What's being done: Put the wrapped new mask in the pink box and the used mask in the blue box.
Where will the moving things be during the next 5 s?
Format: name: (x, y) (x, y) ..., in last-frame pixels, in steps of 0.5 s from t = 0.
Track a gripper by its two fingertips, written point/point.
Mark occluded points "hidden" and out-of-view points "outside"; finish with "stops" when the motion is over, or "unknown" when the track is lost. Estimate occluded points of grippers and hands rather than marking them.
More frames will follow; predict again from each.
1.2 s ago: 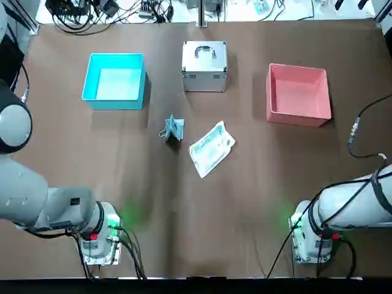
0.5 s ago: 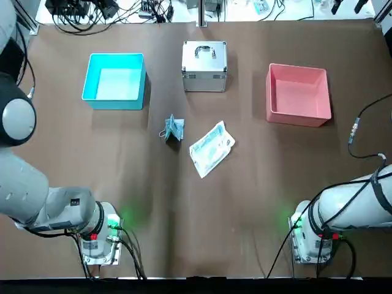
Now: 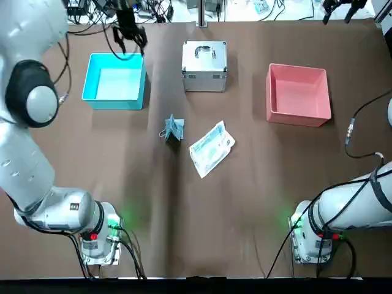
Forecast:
crumpled blue used mask: (173, 128) (173, 128) (173, 128) (173, 129) (169, 123) (159, 100) (142, 76) (130, 74) (126, 83) (127, 86) (127, 86)
new mask in white wrapper: (211, 149) (211, 149) (211, 149) (211, 149) (211, 149) (211, 149) (211, 149) (211, 149) (211, 151) (221, 136) (252, 99)
left gripper: (124, 53)/(143, 55) (153, 94)/(171, 95) (162, 118)/(176, 119) (167, 125)/(174, 125) (167, 117)/(169, 117) (156, 92)/(158, 92) (137, 69)/(140, 69) (125, 67)/(128, 67) (123, 76)/(125, 76) (117, 74)/(126, 75) (101, 50)/(118, 53)
right gripper: (325, 24)/(347, 23) (293, 53)/(310, 57) (257, 85)/(272, 89) (237, 111)/(249, 114) (227, 128)/(238, 130) (222, 138)/(234, 137) (219, 143)/(232, 139) (219, 145)/(230, 141) (221, 147)/(225, 144) (233, 132)/(236, 129) (265, 95)/(268, 92)

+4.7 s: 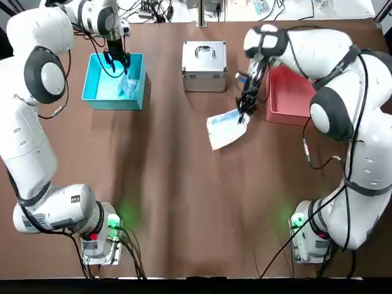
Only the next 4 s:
new mask in white wrapper: (227, 128) (265, 85) (289, 85) (296, 92) (292, 100) stops
left gripper: (114, 72)/(126, 73) (94, 39)/(114, 42) (72, 25)/(93, 28) (63, 19)/(84, 21) (64, 19)/(86, 21) (74, 19)/(96, 21) stops
right gripper: (239, 123)/(242, 121) (278, 81)/(280, 78) (302, 81)/(304, 79) (309, 86)/(316, 84) (306, 72)/(319, 75) (319, 30)/(336, 35) outside outside (337, 7)/(360, 8)

